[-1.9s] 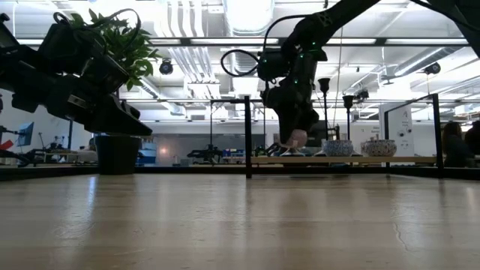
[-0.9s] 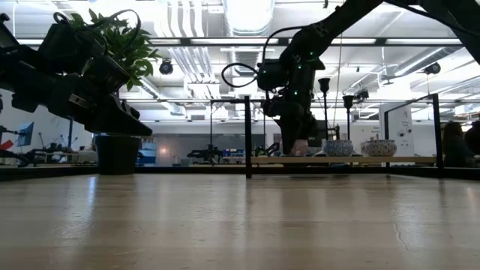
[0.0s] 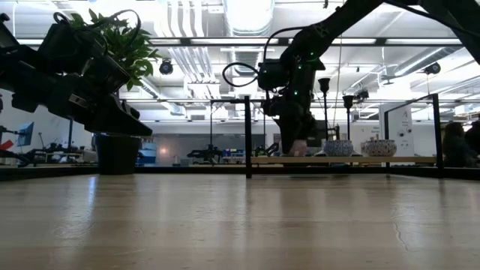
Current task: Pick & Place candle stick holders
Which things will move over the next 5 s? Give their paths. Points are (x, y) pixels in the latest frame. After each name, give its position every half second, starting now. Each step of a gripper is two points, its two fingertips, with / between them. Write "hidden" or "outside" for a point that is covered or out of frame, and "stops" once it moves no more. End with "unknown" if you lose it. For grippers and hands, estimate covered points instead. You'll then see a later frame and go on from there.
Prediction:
robot's right gripper: (285, 152)/(294, 154) (284, 147)/(294, 149) (282, 132)/(293, 135) (279, 118)/(288, 125) (273, 80)/(282, 95) (347, 39)/(356, 49) (369, 60)/(369, 60) (373, 89)/(373, 89) (370, 97)/(370, 97) (376, 88)/(376, 88) (392, 65)/(392, 65)

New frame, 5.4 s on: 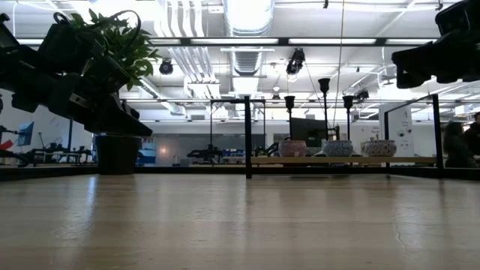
robot's left gripper: (149, 133)/(149, 132) (149, 133)/(149, 132) (149, 133)/(149, 133) (134, 113)/(134, 113) (120, 81)/(119, 81) (112, 68)/(111, 67) stops
robot's right gripper: (392, 58)/(392, 58) (383, 63)/(383, 63) (380, 79)/(380, 79) stops

